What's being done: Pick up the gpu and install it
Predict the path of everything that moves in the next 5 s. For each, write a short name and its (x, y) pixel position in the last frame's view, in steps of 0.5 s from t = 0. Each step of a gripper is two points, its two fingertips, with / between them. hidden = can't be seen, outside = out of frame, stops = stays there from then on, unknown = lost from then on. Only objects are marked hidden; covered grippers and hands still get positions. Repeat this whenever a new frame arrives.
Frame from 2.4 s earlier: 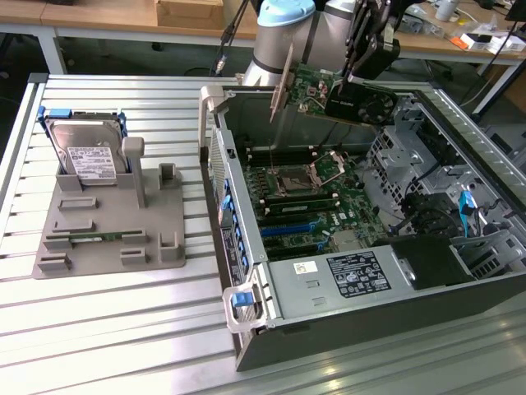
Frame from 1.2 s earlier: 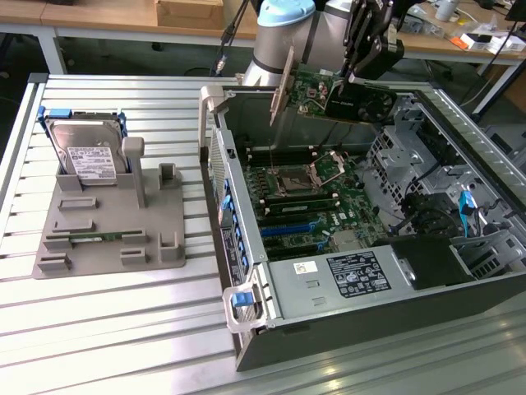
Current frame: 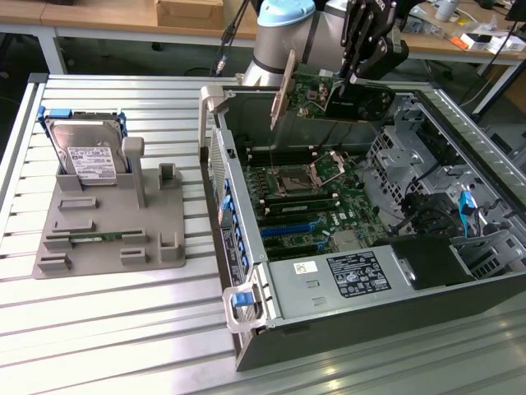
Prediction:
graphics card with black fan: (334, 97) (334, 98) (334, 98) (334, 99) (333, 100) (333, 101) (332, 104) (332, 107) stops
gripper: (342, 87)/(345, 95) (341, 87)/(345, 95) (341, 87)/(345, 95) (341, 87)/(346, 95) (340, 87)/(346, 95) (340, 89)/(345, 97) (340, 93)/(345, 101) (339, 95)/(344, 103) stops

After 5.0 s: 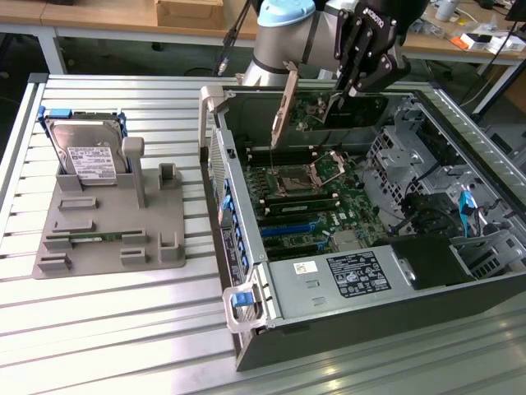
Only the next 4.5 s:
graphics card with black fan: (331, 110) (331, 111) (331, 112) (330, 113) (330, 114) (329, 115) (329, 116) stops
gripper: (338, 98)/(343, 106) (337, 99)/(343, 107) (337, 100)/(342, 108) (337, 102)/(342, 109) (336, 103)/(341, 111) (336, 104)/(341, 112) (335, 105)/(341, 113) (335, 106)/(340, 114) stops

